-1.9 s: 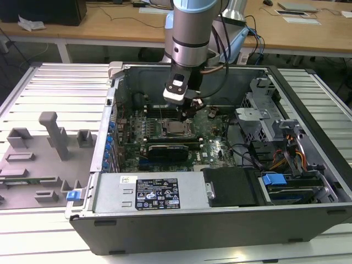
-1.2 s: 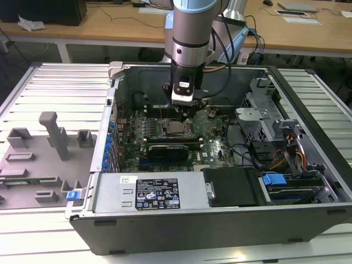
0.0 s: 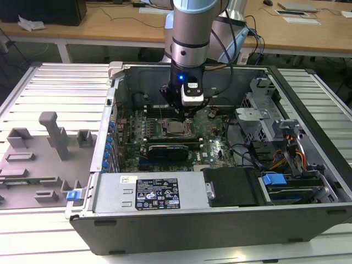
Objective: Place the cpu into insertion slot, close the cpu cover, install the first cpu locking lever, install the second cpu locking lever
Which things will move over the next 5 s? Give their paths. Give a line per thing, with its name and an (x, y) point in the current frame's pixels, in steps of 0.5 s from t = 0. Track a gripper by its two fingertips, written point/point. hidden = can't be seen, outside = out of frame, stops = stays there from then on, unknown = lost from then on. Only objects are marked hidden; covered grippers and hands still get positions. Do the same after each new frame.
first metal CPU locking lever: (186, 126) (186, 126) (186, 126) (186, 126) (186, 126) (186, 126) (185, 126) (184, 126) (181, 128) (178, 130) (176, 131)
gripper: (183, 121)/(183, 121) (183, 121)/(183, 121) (183, 121)/(182, 121) (183, 121)/(182, 121) (183, 121)/(182, 121) (183, 122)/(182, 122) (182, 122)/(182, 122) (181, 123)/(181, 123) (178, 125)/(178, 125) (174, 126)/(174, 126) (169, 129)/(169, 129)

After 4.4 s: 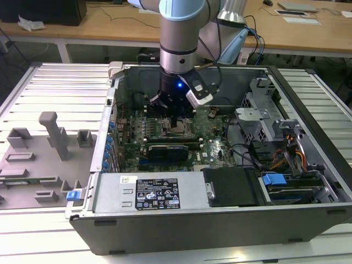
gripper: (174, 126)/(174, 126) (170, 128)/(170, 128) (168, 129)/(168, 129) (168, 130)/(168, 130) (168, 130)/(168, 130) (168, 128)/(168, 128) (169, 126)/(169, 126) (176, 126)/(175, 126) (177, 125)/(177, 125) (178, 120)/(177, 120) (178, 117)/(178, 117)

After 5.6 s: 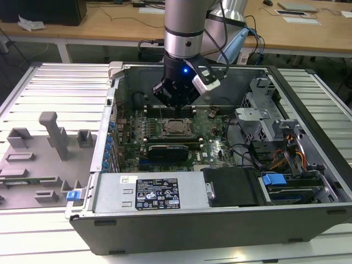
gripper: (178, 117)/(178, 117) (178, 117)/(178, 117) (177, 117)/(176, 117) (173, 117)/(173, 117) (171, 117)/(170, 117) (167, 117)/(167, 117) (162, 117)/(161, 117) (159, 114)/(159, 114) (158, 109)/(157, 109) (157, 107)/(157, 107) (157, 106)/(156, 106)

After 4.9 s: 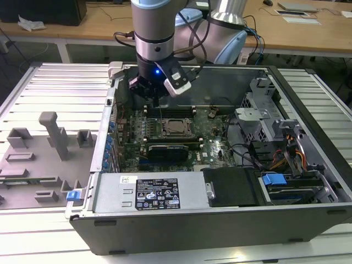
second metal CPU locking lever: (161, 113) (164, 113) (168, 114) (171, 114) stops
gripper: (157, 106)/(156, 106) (158, 106)/(158, 106) (161, 106)/(161, 106) (164, 106)/(164, 106) (167, 106)/(167, 106) (173, 106)/(172, 106) (174, 106)/(174, 106) (176, 106)/(176, 106) (177, 108)/(177, 108) (178, 110)/(178, 110) (179, 111)/(178, 111)

